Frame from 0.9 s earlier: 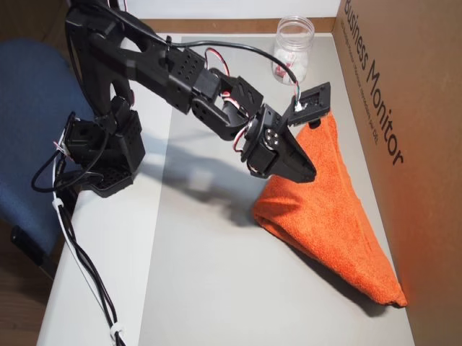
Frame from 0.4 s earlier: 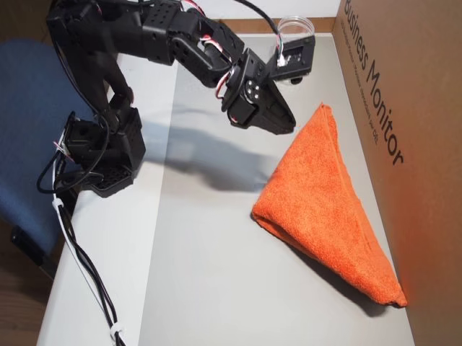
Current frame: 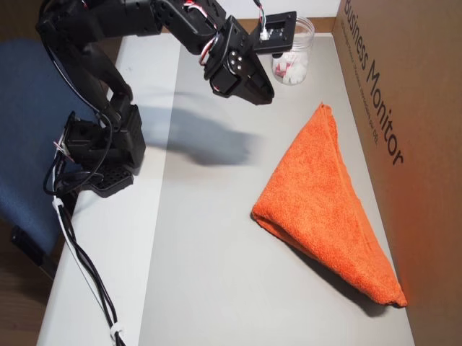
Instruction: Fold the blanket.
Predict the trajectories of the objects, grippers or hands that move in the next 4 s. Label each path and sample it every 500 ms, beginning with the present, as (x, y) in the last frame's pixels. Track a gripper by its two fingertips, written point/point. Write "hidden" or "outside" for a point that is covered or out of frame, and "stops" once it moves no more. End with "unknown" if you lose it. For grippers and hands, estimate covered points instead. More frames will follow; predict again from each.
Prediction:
black robot gripper: (271, 102)/(274, 97) (239, 105)/(242, 99) (218, 119)/(221, 114) (204, 133)/(207, 128) (199, 147)/(202, 142) (198, 157)/(201, 152) (195, 160)/(198, 156) (191, 162)/(195, 158) (188, 164)/(191, 160)

